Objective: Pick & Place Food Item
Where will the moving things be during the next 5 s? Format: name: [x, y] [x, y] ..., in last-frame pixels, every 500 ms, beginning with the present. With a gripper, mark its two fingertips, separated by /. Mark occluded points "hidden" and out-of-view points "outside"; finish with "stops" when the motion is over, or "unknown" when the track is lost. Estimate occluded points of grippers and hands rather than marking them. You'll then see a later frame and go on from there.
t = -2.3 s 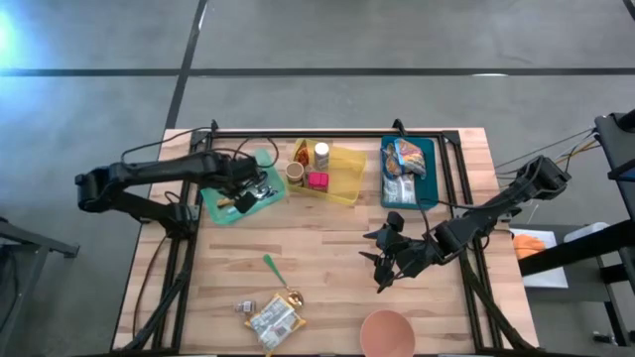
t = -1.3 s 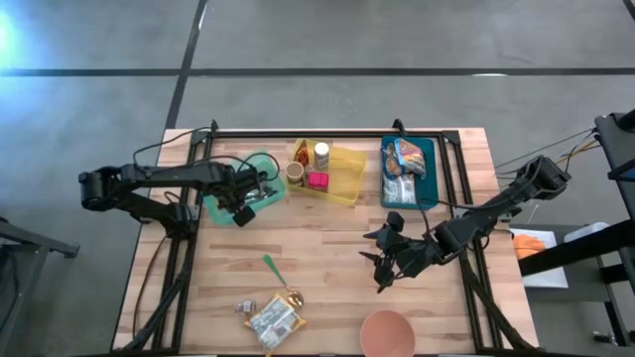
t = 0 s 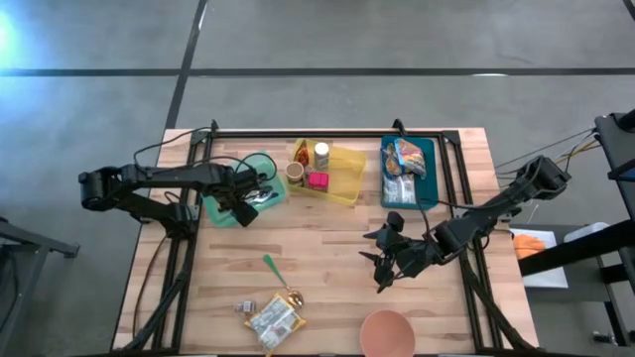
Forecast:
robot's left gripper: [235, 206]/[241, 212] [233, 204]/[243, 214] [234, 197]/[244, 207] [236, 232]/[239, 247] [241, 279]/[238, 297] [248, 299]/[244, 317] [251, 299]/[247, 317] [248, 295]/[244, 312] [251, 302]/[247, 314] [245, 288]/[243, 300] [280, 273]/[283, 284]

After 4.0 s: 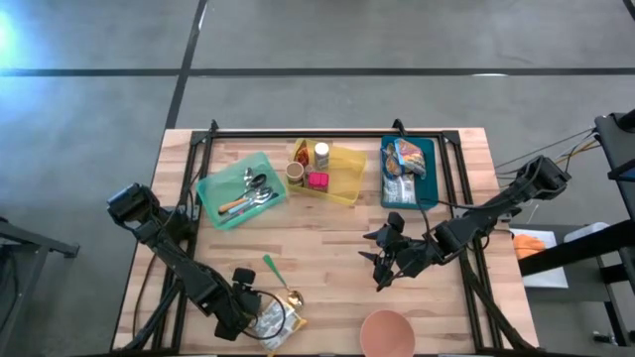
robot's left gripper: [251, 302]/[247, 314] [245, 288]/[243, 300] [280, 273]/[283, 284] [296, 256]/[298, 263] [295, 259]/[296, 266] [294, 260]/[296, 267] [294, 262]/[295, 268] [295, 262]/[296, 269] [294, 264]/[295, 271] [294, 261]/[295, 272] [292, 243]/[294, 259]
robot's right gripper: [359, 252]/[363, 238] [356, 254]/[359, 239] [354, 263]/[355, 246] [330, 267]/[329, 253] [306, 264]/[306, 254] [305, 270]/[304, 254] [307, 264]/[302, 249] [304, 262]/[297, 248] [300, 257]/[297, 250] [299, 259]/[297, 251] [301, 257]/[303, 247]

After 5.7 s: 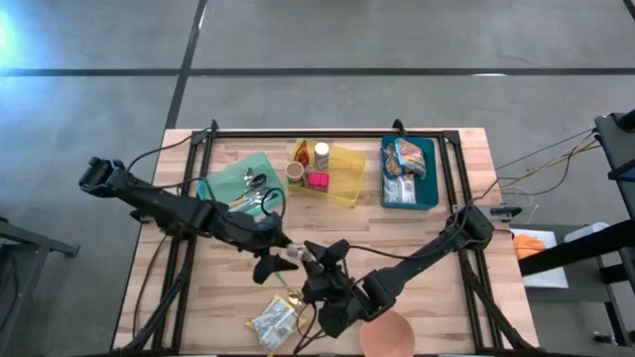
small glass spice jar: [299, 252] [299, 255] [300, 257] [300, 259] [299, 258] [299, 258] [302, 232] [306, 205] [323, 187] hidden hidden
robot's left gripper: [298, 248]/[298, 267] [302, 251]/[299, 271] [302, 252]/[298, 273] [301, 256]/[299, 268] [301, 257]/[299, 269] [300, 255]/[299, 266] [297, 231]/[298, 243] [306, 204]/[308, 213] [320, 175]/[322, 185] [329, 170]/[330, 181] [333, 167]/[333, 177]
robot's right gripper: [301, 253]/[305, 243] [301, 255]/[305, 246] [300, 258]/[304, 247] [300, 258]/[304, 248] [299, 260]/[304, 247] [298, 263]/[307, 242] [314, 257]/[325, 236] [332, 256]/[344, 231] [356, 242]/[370, 220] stops

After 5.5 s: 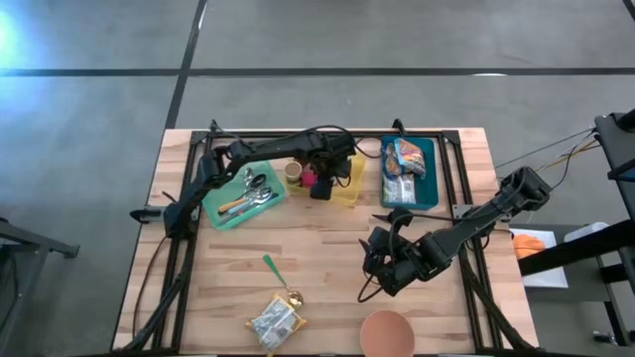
robot's left gripper: [330, 174]/[329, 183] [324, 177]/[323, 186] [324, 177]/[322, 186] [322, 181]/[319, 190] [324, 175]/[321, 191] [326, 170]/[322, 189] [326, 161]/[324, 181] [308, 170]/[308, 190] [282, 210]/[280, 231] [273, 242]/[270, 259] [282, 260]/[274, 274]
robot's right gripper: [360, 238]/[373, 216] [360, 239]/[373, 216] [360, 239]/[373, 217] [357, 240]/[370, 217] [356, 240]/[370, 217] [357, 241]/[370, 218] [356, 242]/[369, 218] [356, 242]/[368, 218] [352, 249]/[363, 225] [346, 250]/[358, 226] [346, 250]/[359, 227]

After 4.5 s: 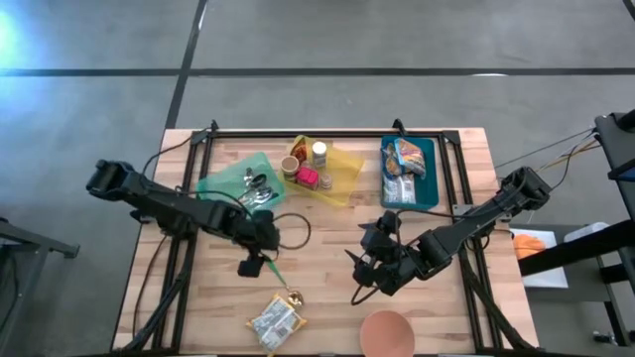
gold spoon with green handle: [284, 282] [284, 282] [284, 282] [284, 282] [284, 282] [284, 282] [283, 274] [260, 240] [240, 200] [239, 185] [243, 192]
robot's left gripper: [273, 242]/[270, 259] [282, 260]/[274, 274] [287, 273]/[278, 286] [286, 276]/[276, 288] [281, 282]/[277, 286] [280, 282]/[280, 282] [283, 274]/[283, 274] [281, 252]/[281, 252] [254, 193]/[254, 193] [242, 183]/[242, 183] [244, 195]/[244, 195]

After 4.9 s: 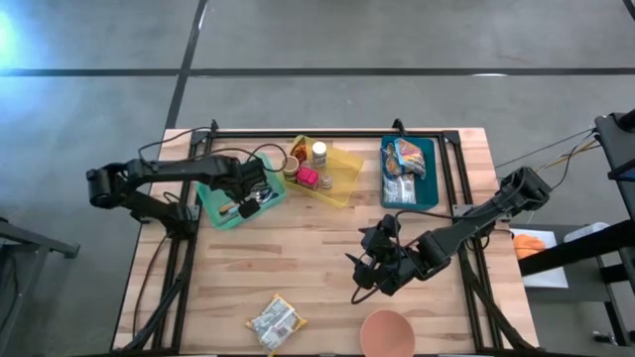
robot's left gripper: [242, 193]/[242, 193] [245, 199]/[245, 199] [245, 202]/[245, 202] [247, 203]/[247, 203] [247, 203]/[247, 204] [240, 201]/[245, 209] [241, 195]/[248, 203] [250, 232]/[252, 243] [254, 255]/[253, 269] [269, 272]/[271, 284] [275, 289]/[278, 300]
robot's right gripper: [346, 253]/[359, 231] [346, 254]/[359, 231] [346, 254]/[359, 231] [346, 254]/[359, 231] [346, 253]/[359, 231] [346, 253]/[359, 231] [346, 254]/[359, 231] [333, 271]/[345, 251] [310, 288]/[321, 268] stops

